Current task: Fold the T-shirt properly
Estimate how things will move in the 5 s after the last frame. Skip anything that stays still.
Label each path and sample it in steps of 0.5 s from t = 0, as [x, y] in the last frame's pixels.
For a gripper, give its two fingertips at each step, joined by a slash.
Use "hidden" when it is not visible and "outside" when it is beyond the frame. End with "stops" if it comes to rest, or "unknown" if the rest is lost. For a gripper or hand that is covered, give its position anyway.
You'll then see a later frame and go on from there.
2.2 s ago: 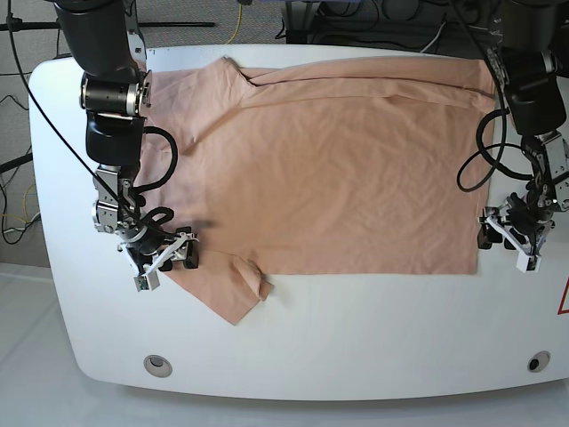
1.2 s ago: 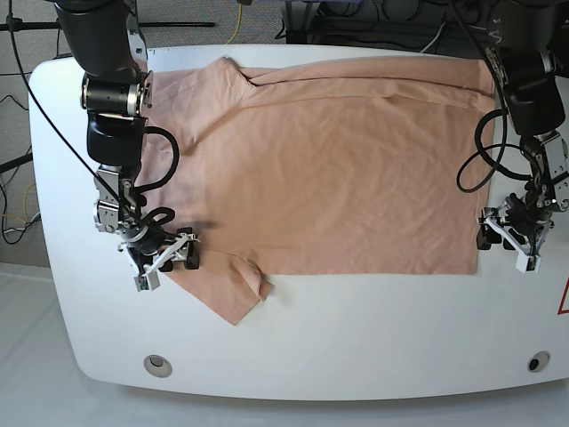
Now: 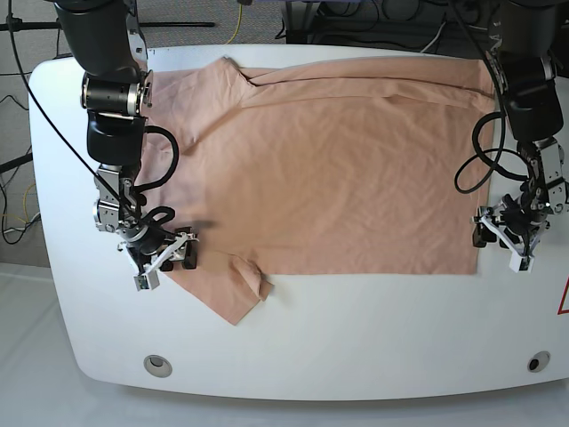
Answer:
robot's left gripper: [501, 248]/[478, 246] [494, 246]/[472, 245] [494, 247]/[472, 246] [490, 245]/[468, 245] [489, 245]/[468, 244] [489, 245]/[468, 245] [490, 248]/[468, 247] [486, 249]/[464, 249] stops

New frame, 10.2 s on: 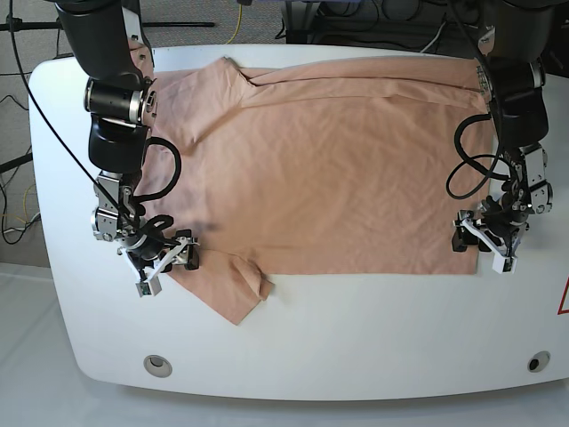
robot's right gripper: [195, 266]/[173, 268] [198, 267]/[175, 268] [198, 267]/[175, 269] [198, 266]/[175, 268] [198, 267]/[175, 269] [207, 268]/[184, 270] [201, 267]/[178, 269] stops

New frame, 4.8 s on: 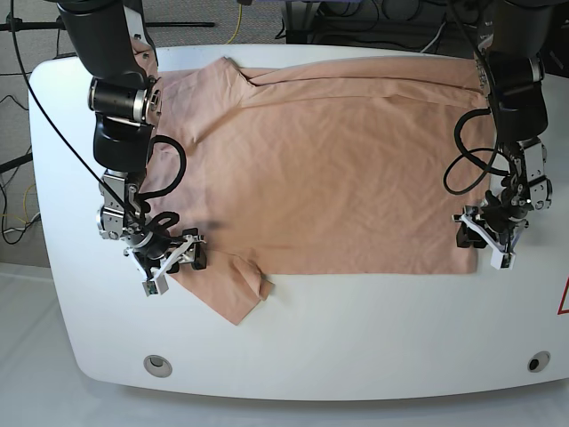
robot's left gripper: [474, 247]/[461, 246] [474, 249]/[462, 248] [472, 248]/[464, 248] [471, 248]/[463, 247] [469, 248]/[461, 247] [469, 247]/[461, 246] [469, 246]/[460, 245] [466, 245]/[463, 245] [459, 241]/[455, 240] [462, 244]/[455, 242] [481, 245]/[447, 240]
robot's right gripper: [203, 266]/[180, 269] [200, 269]/[177, 272] [194, 269]/[171, 272] [184, 269]/[161, 270] [186, 268]/[163, 269] [186, 268]/[163, 269] [188, 267]/[165, 268] [191, 266]/[168, 268] [194, 252]/[173, 254] [193, 248]/[171, 250] [198, 248]/[167, 252]

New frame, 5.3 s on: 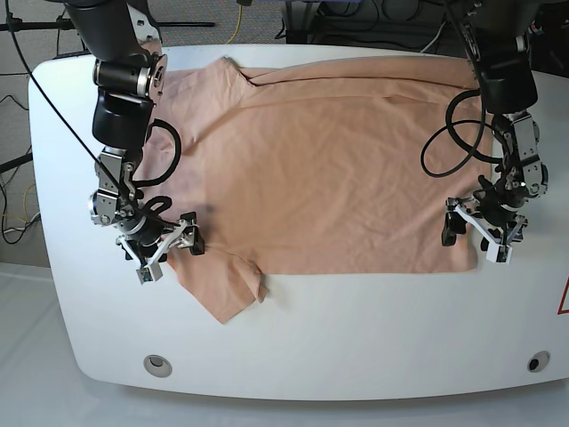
robot's left gripper: [482, 249]/[448, 244] [483, 246]/[451, 247] [472, 250]/[442, 249] [454, 248]/[453, 248] stops
robot's right gripper: [198, 250]/[165, 254] [196, 250]/[163, 255] [189, 251]/[156, 256] [188, 251]/[155, 256] [182, 267]/[148, 273] [150, 271]/[116, 271] [154, 256]/[123, 253] [166, 259]/[134, 256] [185, 262]/[154, 259] [178, 252]/[173, 252] [186, 252]/[183, 253]

